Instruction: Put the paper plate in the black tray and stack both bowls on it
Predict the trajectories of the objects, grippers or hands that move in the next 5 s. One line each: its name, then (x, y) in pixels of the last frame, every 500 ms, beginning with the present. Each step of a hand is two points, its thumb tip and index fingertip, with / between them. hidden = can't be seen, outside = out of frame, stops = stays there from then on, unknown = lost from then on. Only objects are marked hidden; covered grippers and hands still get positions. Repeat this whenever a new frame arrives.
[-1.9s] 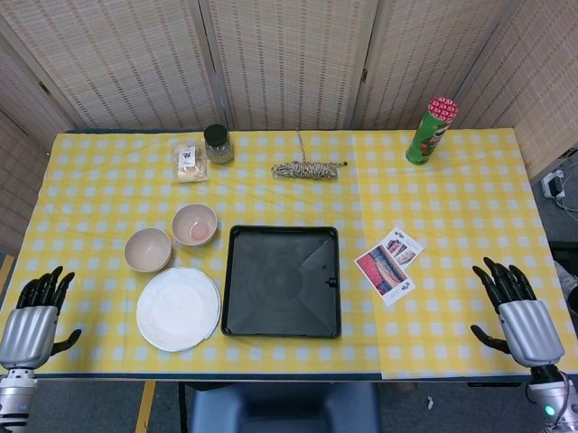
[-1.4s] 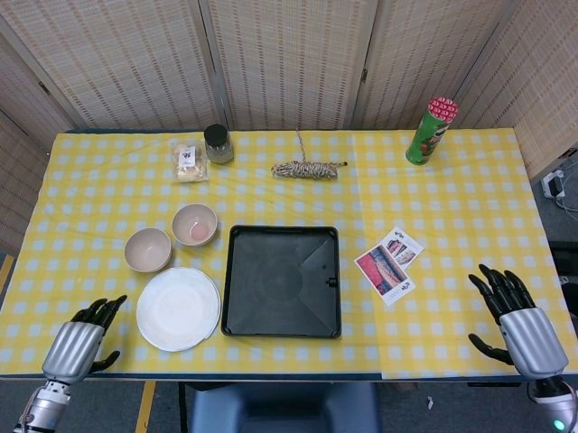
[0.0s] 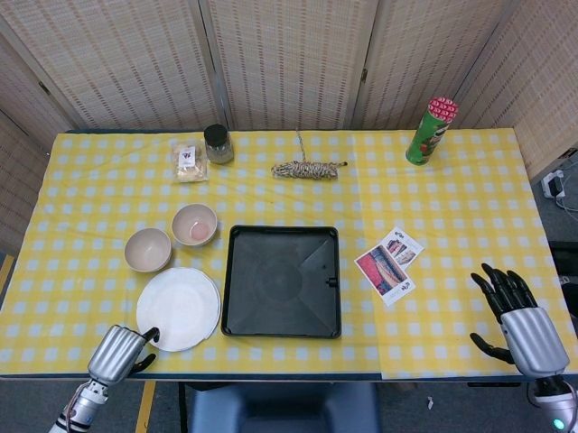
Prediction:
white paper plate: (179, 309) (179, 309) (179, 309) (178, 301) (171, 295) (196, 300) (230, 288) (257, 286) (273, 278) stops
left robot hand: (154, 355)/(156, 340) (155, 353)/(157, 338) (159, 348)/(161, 337) (157, 337)/(158, 329) (149, 329)/(149, 322) (173, 340)/(174, 332) (207, 324)/(208, 317) (234, 320)/(236, 312) (252, 307)/(256, 299) (250, 309)/(263, 278) (204, 304)/(211, 278)
right robot hand: (471, 335)/(471, 274) (466, 335)/(465, 274) (468, 332)/(468, 272) (465, 333)/(464, 273) (465, 332)/(464, 271) (467, 336)/(467, 274) (470, 338)/(471, 276) (498, 336)/(514, 271) (520, 333)/(543, 268) (520, 331)/(544, 267) (500, 331)/(515, 268)

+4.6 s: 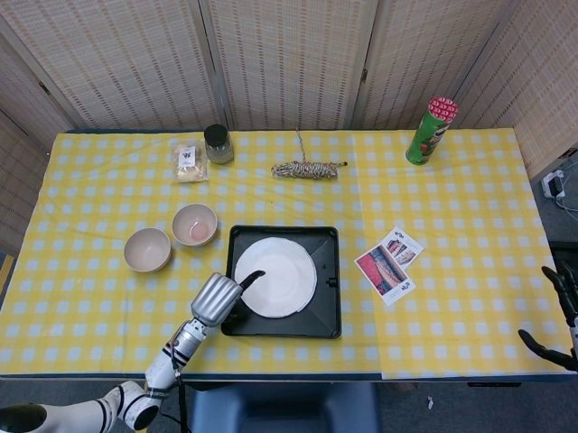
beige bowl: (147, 250) (147, 250) (147, 250) (147, 250) (149, 249) (154, 249) (181, 254) (242, 269) (272, 274) (284, 273) (285, 273)
left robot hand: (247, 311)/(264, 272) (188, 301)/(192, 281) (157, 286)/(163, 266) (155, 277)/(157, 260) (151, 274)/(152, 264) (152, 273)/(151, 269) (178, 280)/(177, 276) (232, 294)/(232, 290) (259, 297)/(261, 292) (266, 295)/(277, 279) (232, 281)/(242, 252)
right robot hand: (519, 331)/(543, 267) (493, 331)/(505, 268) (489, 326)/(499, 262) (483, 330)/(489, 268) (484, 328)/(490, 266) (484, 327)/(491, 265) (482, 330)/(488, 267) (488, 329)/(495, 266) (497, 328)/(508, 264) (502, 327)/(514, 263) (501, 331)/(513, 266)

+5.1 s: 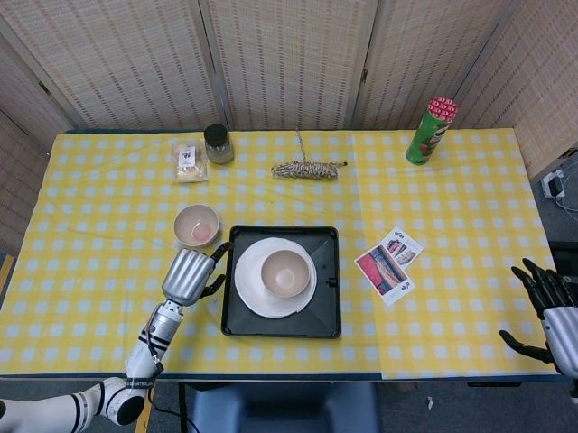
beige bowl with pink bottom: (197, 226) (197, 226) (197, 226) (198, 222) (213, 228) (246, 248) (271, 261) (279, 265) (280, 269) (281, 273) (286, 271)
left robot hand: (224, 277)/(232, 246) (189, 260)/(191, 238) (186, 249)/(186, 239) (192, 245)/(191, 240) (206, 251)/(206, 248) (235, 272)/(236, 268) (258, 285)/(259, 281) (265, 288)/(266, 284) (266, 291)/(267, 287) (266, 297)/(268, 292) (258, 301)/(267, 276)
right robot hand: (500, 332)/(512, 267) (495, 330)/(505, 266) (497, 326)/(508, 263) (498, 324)/(510, 261) (493, 328)/(501, 265) (490, 334)/(497, 270) (491, 338)/(497, 274) (492, 337)/(498, 273) (493, 335)/(499, 271) (491, 336)/(498, 272) (495, 336)/(503, 272)

